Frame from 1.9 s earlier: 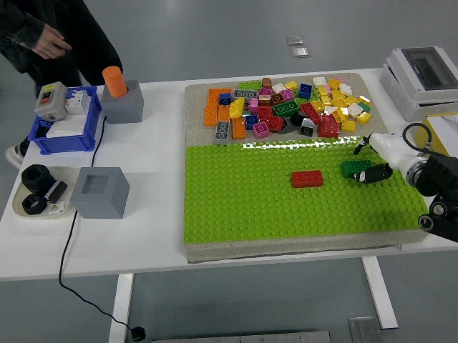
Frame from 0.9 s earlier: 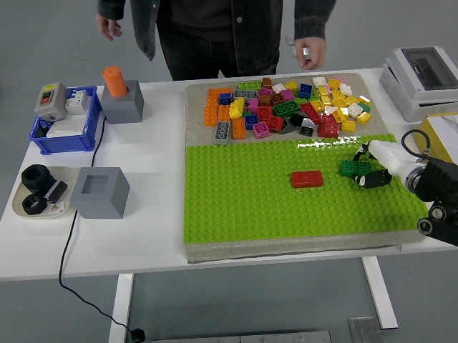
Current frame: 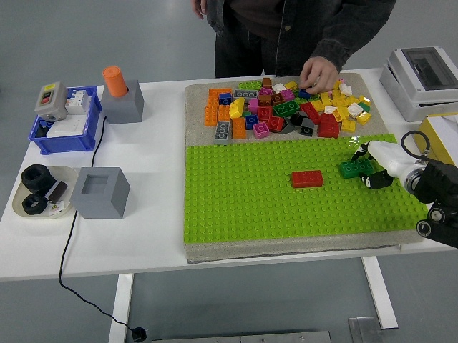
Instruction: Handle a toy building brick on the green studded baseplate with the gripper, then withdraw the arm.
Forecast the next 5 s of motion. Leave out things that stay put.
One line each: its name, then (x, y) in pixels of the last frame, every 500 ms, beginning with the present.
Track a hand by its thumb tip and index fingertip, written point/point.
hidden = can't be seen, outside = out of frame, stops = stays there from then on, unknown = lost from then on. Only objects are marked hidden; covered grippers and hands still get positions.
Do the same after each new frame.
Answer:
long dark green brick: (356, 169) (359, 165) (359, 160) (351, 169) (340, 177) (336, 178) (335, 179) stops
small blue brick: (225, 99) (225, 98) (284, 94) (363, 130) (383, 158) (380, 160) (378, 160) stops
white and black robot hand: (361, 175)/(353, 160) (365, 171)/(356, 156) (365, 167)/(355, 151) (356, 176)/(347, 160) (344, 184)/(337, 168) (339, 185)/(332, 169) (338, 186)/(331, 170) (337, 186)/(330, 170) (336, 186)/(330, 170) (334, 187)/(330, 169) (331, 189)/(330, 166)
human hand on the left: (205, 12)/(203, 17) outside (207, 6)/(206, 11) (209, 6)/(208, 12) (201, 7)/(200, 13) outside (73, 68)/(69, 75) outside outside outside outside
human hand on the right: (301, 82)/(301, 88) (236, 83)/(229, 89) (279, 86)/(278, 96) (359, 123)/(369, 134) (383, 148)/(398, 164) (325, 78)/(336, 86) outside outside outside outside outside

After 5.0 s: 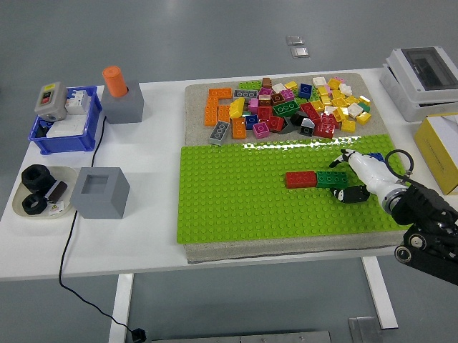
white and black robot hand: (331, 189)/(330, 166) (330, 185)/(331, 161) (325, 179)/(329, 166) (324, 178)/(330, 174) (323, 180)/(329, 176) (322, 180)/(327, 176) (323, 179)/(328, 176) (325, 176)/(331, 176) (323, 174)/(329, 175) (321, 172)/(328, 174) (321, 170)/(328, 172)

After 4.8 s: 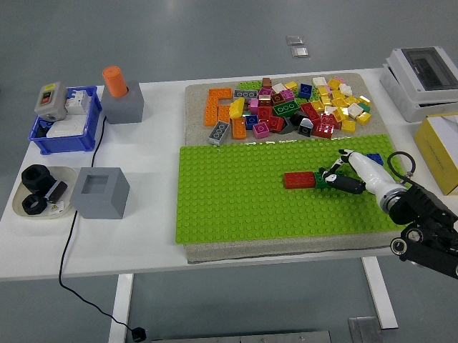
white and black robot hand: (321, 171)/(328, 174) (321, 169)/(327, 170) (323, 172)/(328, 171) (323, 174)/(329, 173) (324, 177)/(329, 174) (323, 178)/(328, 175) (323, 178)/(328, 175) (322, 171)/(327, 168) (352, 130)/(353, 127) (368, 82)/(374, 71) (376, 121)/(391, 85)

